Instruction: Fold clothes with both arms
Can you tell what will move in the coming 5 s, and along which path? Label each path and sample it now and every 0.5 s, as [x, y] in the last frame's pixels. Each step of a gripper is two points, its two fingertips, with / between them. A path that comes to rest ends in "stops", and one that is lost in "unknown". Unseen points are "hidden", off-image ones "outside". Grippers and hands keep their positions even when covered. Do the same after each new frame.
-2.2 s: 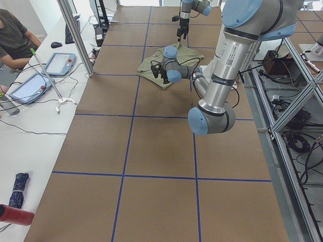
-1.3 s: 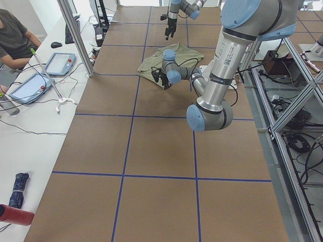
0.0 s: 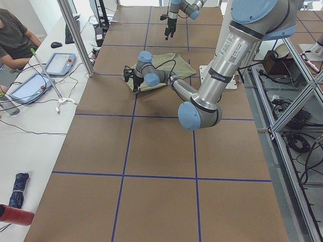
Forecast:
olive green shirt: [158, 72] [153, 73] [147, 75] stops
robot's left gripper: [135, 92]/[135, 92] [111, 87]/[111, 87] [107, 86]/[107, 85] [114, 86]/[114, 81] [121, 89]/[121, 84] [123, 91]/[123, 87] [124, 92]/[123, 87] [124, 92]/[124, 87] [124, 91]/[124, 85] stops
robot's right gripper: [167, 41]/[171, 39] [166, 41]/[171, 39] [165, 42]/[170, 40] [165, 50]/[169, 47] [170, 64]/[170, 57] [173, 66]/[169, 59] [173, 68]/[169, 61] [172, 67]/[168, 60] [173, 58]/[168, 51] [170, 61]/[165, 54] [165, 68]/[161, 61]

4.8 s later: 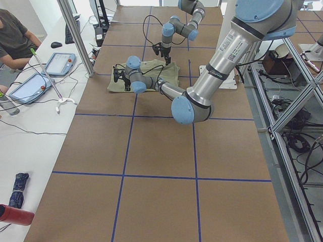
robot's right gripper: [167, 65]/[163, 57] [165, 69]/[161, 62] [164, 63]/[160, 56] [165, 58]/[161, 51] [156, 65]/[153, 57] [147, 68]/[145, 61] [139, 61]/[137, 53] [141, 61]/[140, 54] [157, 64]/[159, 58] [164, 66]/[170, 61] [168, 65]/[174, 62]

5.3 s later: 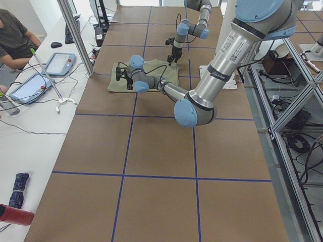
olive green shirt: [145, 76] [145, 76] [146, 76] [149, 75] [151, 74] stops
robot's left gripper: [128, 89]/[128, 83] [128, 89]/[128, 84] [129, 90]/[129, 84] [145, 86]/[144, 80] [172, 85]/[170, 80] [183, 88]/[180, 83] [184, 89]/[181, 85] [185, 90]/[182, 86] [184, 89]/[183, 87] [184, 86]/[184, 86] [187, 79]/[187, 79]
robot's right gripper: [169, 66]/[175, 63] [171, 66]/[174, 65] [173, 65]/[173, 65] [177, 62]/[177, 62] [180, 60]/[180, 60] [180, 60]/[181, 60] [180, 60]/[181, 60] [180, 60]/[181, 60] [180, 60]/[181, 60] [180, 60]/[181, 60] [184, 57]/[184, 57]

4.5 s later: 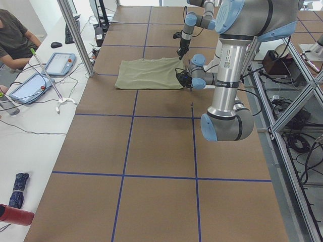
robot's left gripper: [184, 86]/[184, 86] [187, 80]/[187, 80] [185, 66]/[185, 66] [159, 66]/[159, 66] [143, 73]/[143, 72] [138, 77]/[138, 77] [127, 85]/[127, 85] [122, 87]/[120, 77] [123, 84]/[121, 72] stops
robot's right gripper: [180, 60]/[181, 60] [183, 58]/[184, 57] [180, 49]/[180, 49] [161, 48]/[162, 48] [150, 52]/[151, 52] [146, 56]/[146, 56] [138, 60]/[138, 60] [128, 53]/[132, 49] [134, 54]/[138, 51] [144, 64]/[145, 63] [141, 66]/[141, 66]

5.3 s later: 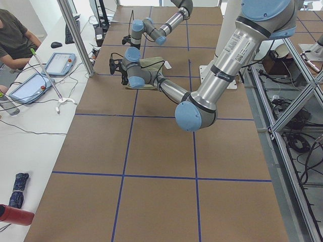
robot's left gripper: [123, 83]/[122, 71] [123, 86]/[122, 73] [122, 99]/[125, 87] [114, 122]/[122, 110] [116, 145]/[124, 130] [128, 159]/[134, 143] [130, 157]/[136, 141] [134, 153]/[140, 137] [136, 158]/[142, 142] [139, 158]/[143, 142] [140, 158]/[144, 142]
robot's right gripper: [134, 63]/[134, 63] [128, 56]/[128, 56] [134, 38]/[134, 38] [143, 20]/[143, 20] [149, 11]/[150, 8] [155, 11]/[155, 7] [157, 12]/[158, 7] stops

